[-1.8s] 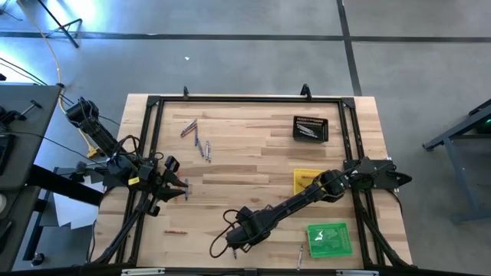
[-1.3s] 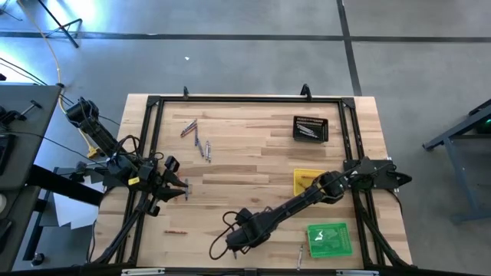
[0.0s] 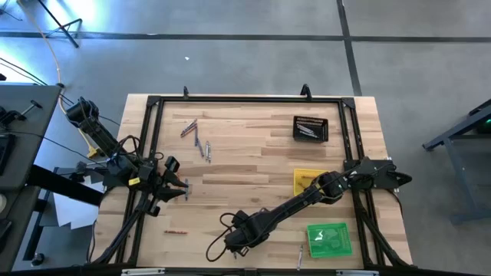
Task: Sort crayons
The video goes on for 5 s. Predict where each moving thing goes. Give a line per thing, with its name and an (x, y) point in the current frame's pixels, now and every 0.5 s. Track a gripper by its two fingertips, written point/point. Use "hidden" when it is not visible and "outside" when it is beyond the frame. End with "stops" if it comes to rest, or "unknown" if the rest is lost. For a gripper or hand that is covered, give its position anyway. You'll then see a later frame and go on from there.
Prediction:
robot's right gripper: (253, 233)/(253, 233) (268, 218)/(268, 218) (278, 193)/(278, 193) (311, 182)/(311, 181) (313, 182)/(313, 181) (309, 185)/(314, 184) (287, 199)/(291, 198) (268, 239)/(272, 236) (279, 256)/(283, 254) (297, 273)/(301, 272) (293, 272)/(298, 271)

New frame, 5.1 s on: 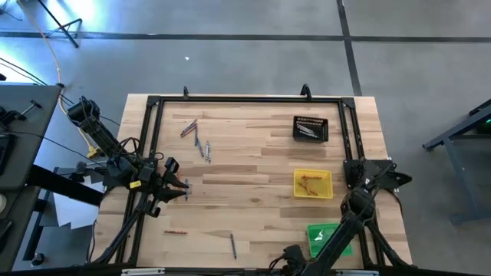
robot's left gripper: (188, 188)/(187, 193) (188, 188)/(187, 193) (189, 188)/(187, 193) (189, 188)/(187, 193) (189, 188)/(187, 193) (189, 188)/(187, 193) (189, 188)/(187, 193) (189, 188)/(187, 193) (189, 188)/(187, 193) (189, 189)/(187, 193) (192, 179)/(192, 184)
robot's right gripper: (293, 271)/(297, 270) (292, 270)/(300, 268) (295, 263)/(303, 261) (295, 263)/(303, 262) (293, 265)/(300, 264) (293, 265)/(295, 265) (293, 259)/(293, 259) (288, 250)/(288, 250) (265, 211)/(265, 211) (301, 153)/(301, 153) (317, 137)/(317, 137)

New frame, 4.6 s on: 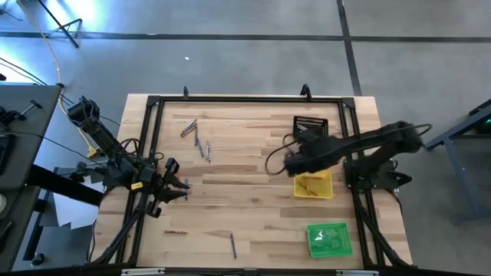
robot's left gripper: (189, 189)/(187, 193) (193, 178)/(192, 183) (195, 173)/(195, 177) (195, 172)/(195, 177) (195, 173)/(195, 177) (195, 173)/(195, 177) (195, 172)/(194, 177) (195, 172)/(194, 177) (195, 174)/(194, 179) (193, 178)/(192, 182) (193, 178)/(192, 182)
robot's right gripper: (306, 146)/(307, 146) (317, 135)/(317, 135) (317, 126)/(317, 126) (312, 125)/(315, 125) (301, 128)/(306, 128) (275, 166)/(278, 164) (245, 220)/(247, 218) (234, 245)/(237, 242) (233, 252)/(236, 249) (235, 249)/(238, 246) (231, 248)/(234, 245)

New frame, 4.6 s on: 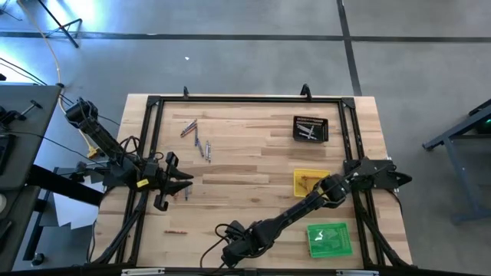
dark blue crayon: hidden hidden hidden hidden hidden hidden hidden (258, 245) (255, 266) (255, 265) hidden
robot's left gripper: (193, 178)/(192, 182) (193, 178)/(192, 182) (193, 178)/(192, 182) (193, 178)/(192, 182) (193, 178)/(193, 183) (194, 178)/(193, 183) (194, 179)/(193, 183) (194, 179)/(193, 183) (194, 179)/(193, 183) (194, 181)/(193, 185) (191, 189)/(190, 194)
robot's right gripper: (235, 249)/(238, 246) (229, 248)/(232, 245) (231, 244)/(234, 242) (234, 241)/(235, 239) (236, 238)/(237, 236) (255, 213)/(256, 212) (268, 208)/(268, 208) (275, 211)/(275, 211) (273, 222)/(273, 222) (269, 226)/(269, 226) (261, 257)/(262, 255)

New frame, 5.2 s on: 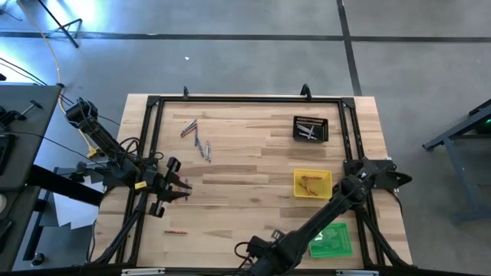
dark blue crayon: hidden hidden hidden hidden hidden hidden hidden hidden hidden (291, 202) (318, 230)
robot's right gripper: (262, 263)/(265, 258) (264, 269)/(267, 262) (264, 268)/(266, 261) (262, 267)/(262, 261) (263, 257)/(263, 256) (264, 257)/(264, 257) (268, 253)/(269, 253) (278, 234)/(278, 234) (277, 211)/(277, 211) (296, 208)/(296, 208) (324, 237)/(324, 237)

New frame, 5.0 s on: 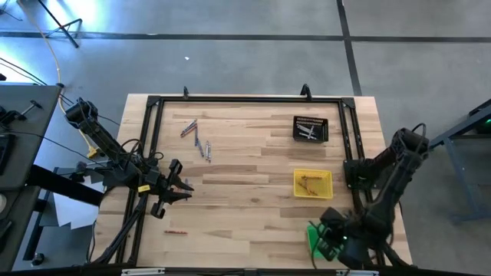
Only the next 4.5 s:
dark blue crayon: (318, 230) (334, 232) hidden hidden hidden hidden hidden (330, 238) stops
robot's right gripper: (324, 237)/(324, 237) (340, 242)/(340, 242) (336, 245)/(336, 245) (335, 244)/(335, 244) (332, 246)/(337, 243) (320, 248)/(324, 245) (275, 247)/(279, 243) (258, 246)/(262, 242) (236, 206)/(239, 202) (222, 174)/(226, 170)

